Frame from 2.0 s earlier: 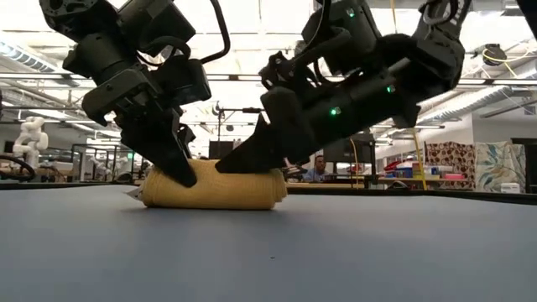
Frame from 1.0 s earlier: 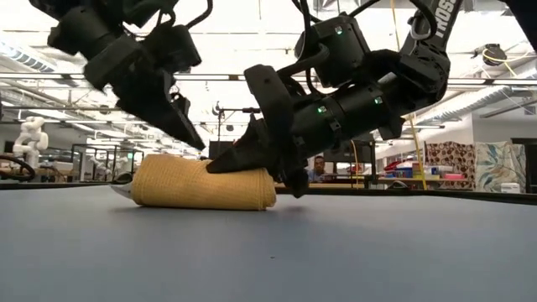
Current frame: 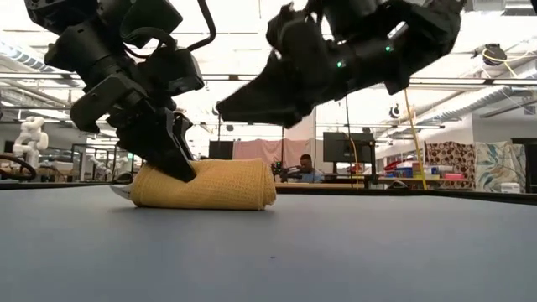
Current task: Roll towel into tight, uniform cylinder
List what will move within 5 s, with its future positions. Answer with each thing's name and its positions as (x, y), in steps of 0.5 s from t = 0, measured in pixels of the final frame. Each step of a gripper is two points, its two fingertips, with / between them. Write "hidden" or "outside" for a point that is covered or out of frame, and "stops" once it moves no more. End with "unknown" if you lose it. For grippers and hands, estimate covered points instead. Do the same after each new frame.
robot's left gripper: (188, 193)/(183, 195) (185, 197)/(180, 197) (182, 200)/(177, 199) (191, 171)/(181, 165) (219, 138)/(214, 132) (197, 168)/(196, 168) (192, 175)/(191, 175) (197, 159)/(197, 159) (196, 167)/(196, 167) (191, 181)/(191, 181) (187, 184)/(187, 184)
robot's right gripper: (218, 108)/(222, 117) (203, 152)/(203, 152) (207, 162)/(207, 162) (211, 175)/(211, 175) (213, 178)/(213, 178) (210, 161)/(210, 161) (208, 158)/(208, 158) (208, 176)/(209, 176) (210, 179)/(210, 179) (208, 153)/(208, 153) (204, 170)/(204, 170)

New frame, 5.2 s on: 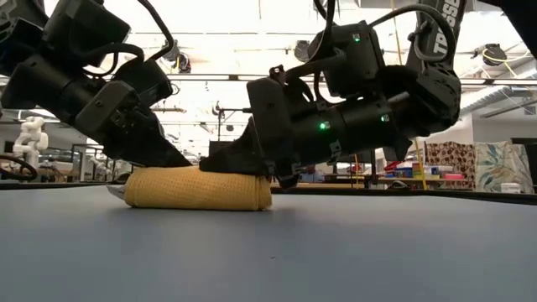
robot's left gripper: (184, 188)/(184, 188) (195, 147)/(195, 146) (190, 180)/(190, 180) (191, 175)/(191, 175) (191, 167)/(191, 167) (195, 98)/(195, 97) (184, 23)/(183, 22) (191, 64)/(191, 64) (187, 97)/(186, 96) (169, 112)/(169, 111) (165, 102)/(165, 102)
robot's right gripper: (205, 188)/(205, 188) (203, 182)/(203, 182) (201, 157)/(201, 157) (205, 178)/(205, 178) (201, 140)/(202, 140) (238, 75)/(238, 75) (315, 47)/(315, 47) (379, 69)/(379, 69) (391, 98)/(391, 98) (404, 113)/(404, 113) (417, 110)/(417, 110)

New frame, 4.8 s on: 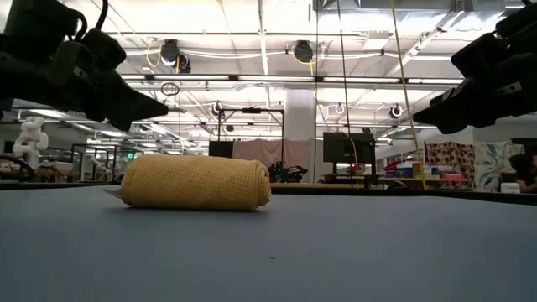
robot's left gripper: (168, 111)/(167, 110) (159, 83)/(158, 82) (145, 69)/(145, 69) (132, 70)/(131, 69) (124, 61)/(122, 60) (128, 65)/(127, 64) (126, 65)/(124, 64) (126, 65)/(124, 64) (127, 66)/(126, 66) stops
robot's right gripper: (412, 116)/(412, 116) (425, 92)/(425, 92) (431, 79)/(431, 79) (437, 66)/(437, 66) (438, 66)/(438, 66) (430, 71)/(430, 71) stops

